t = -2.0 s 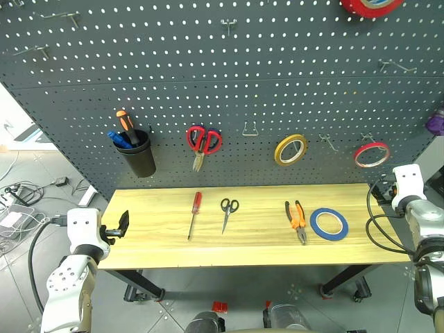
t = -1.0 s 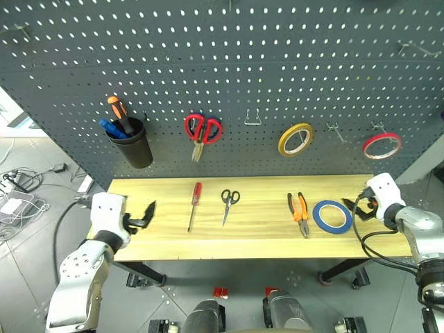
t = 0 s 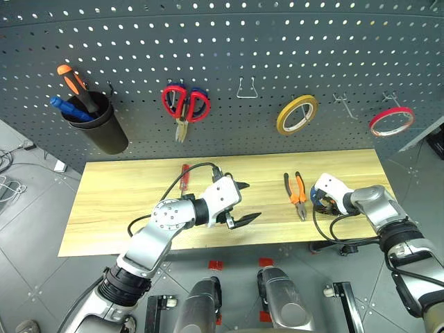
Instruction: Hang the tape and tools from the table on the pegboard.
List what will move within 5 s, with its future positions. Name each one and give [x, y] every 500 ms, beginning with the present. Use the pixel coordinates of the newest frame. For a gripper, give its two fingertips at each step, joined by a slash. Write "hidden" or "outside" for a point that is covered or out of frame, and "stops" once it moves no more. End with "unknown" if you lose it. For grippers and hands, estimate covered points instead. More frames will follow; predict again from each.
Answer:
blue tape roll: [329, 197] [336, 160] [343, 122] [333, 110] [321, 109] [308, 109] [303, 109] [301, 110] [299, 111] [302, 112] [327, 117]
orange-handled pliers: [297, 196] [294, 192] [291, 189] [285, 187] [279, 186] [273, 185] [263, 172] [251, 151] [232, 103] [193, 41] [196, 52]
small black scissors: [221, 188] [218, 188] [215, 188] [210, 188] [205, 188] [199, 189] [197, 189] [196, 191] [195, 191] [198, 191] [212, 187]
red-handled screwdriver: [183, 187] [181, 188] [178, 188] [173, 190] [167, 193] [160, 196] [158, 198] [157, 198] [156, 199] [160, 198] [174, 189]
left gripper: [250, 185]/[262, 213] [252, 169]/[268, 196] [254, 152]/[273, 179] [244, 150]/[264, 176] [220, 163]/[238, 188] [197, 176]/[212, 200] [186, 172]/[203, 194] [175, 164]/[196, 183] [161, 153]/[188, 169] [154, 134]/[185, 147] [144, 127]/[178, 139]
right gripper: [316, 199]/[323, 195] [318, 168]/[325, 164] [320, 137]/[328, 133] [307, 132]/[316, 127] [286, 148]/[296, 144] [265, 163]/[277, 160] [256, 164]/[265, 159] [247, 155]/[255, 151] [233, 121]/[241, 118] [190, 65]/[199, 61] [196, 76]/[205, 72]

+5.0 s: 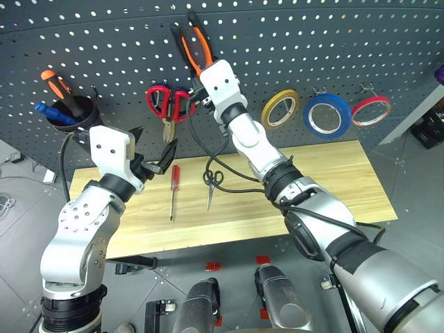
orange-handled pliers: [196, 52] [218, 29] [230, 64] [234, 68] [238, 73] [238, 72] [241, 73] [241, 73] [233, 72] stops
small black scissors: [212, 187] [213, 186] [216, 186] [215, 186] [215, 186] [215, 186] [216, 186] [215, 186] [200, 178] [182, 152] [169, 116]
left gripper: [144, 127]/[178, 139] [162, 121]/[194, 135] [179, 128]/[208, 142] [175, 138]/[205, 149] [178, 161]/[207, 168] [197, 182]/[220, 186] [206, 186]/[217, 189] [210, 184]/[215, 186] [196, 182]/[200, 184] [176, 160]/[180, 161] [162, 124]/[166, 126]
right gripper: [196, 76]/[205, 72] [214, 57]/[222, 53] [226, 87]/[234, 83] [230, 107]/[243, 103] [228, 156]/[245, 146] [213, 207]/[227, 182] [222, 207]/[237, 181] [241, 191]/[257, 169] [235, 175]/[252, 147] [229, 162]/[246, 130] [223, 150]/[241, 117]

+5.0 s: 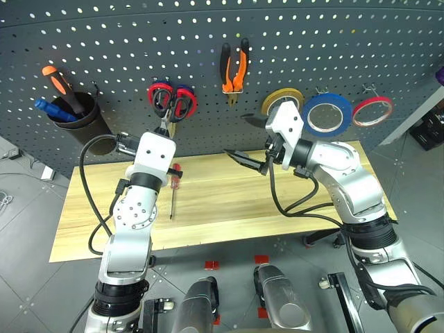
blue tape roll: [327, 115] [329, 113] [331, 110] [330, 107] [324, 103] [326, 105] [321, 103] [318, 105] [314, 114] [315, 131] [321, 141]
orange-handled pliers: [234, 72] [235, 68] [237, 65] [231, 60] [221, 57] [225, 58] [221, 58] [219, 60] [222, 75] [232, 95] [243, 105]
small black scissors: [169, 116] [170, 110] [171, 104] [165, 101] [153, 102] [157, 101] [153, 103] [151, 105] [158, 113] [175, 127] [189, 134]
red-handled screwdriver: [174, 188] [174, 186] [174, 184] [167, 183] [156, 200] [46, 31] [8, 52] [41, 88] [69, 100] [100, 113] [123, 119]
left gripper: [162, 124]/[166, 126] [153, 149]/[169, 150] [144, 174]/[172, 174] [159, 177]/[170, 178] [153, 194]/[160, 195] [36, 27]/[55, 27] [1, 36]/[11, 34] [18, 64]/[28, 60] [13, 95]/[57, 84] [68, 149]/[129, 146] [121, 185]/[153, 185]
right gripper: [223, 150]/[241, 117] [210, 166]/[228, 134] [197, 182]/[214, 152] [196, 180]/[213, 150] [195, 179]/[211, 142] [171, 136]/[191, 92] [144, 123]/[165, 74] [132, 119]/[157, 69] [161, 136]/[181, 90] [221, 166]/[240, 137] [251, 182]/[274, 166]

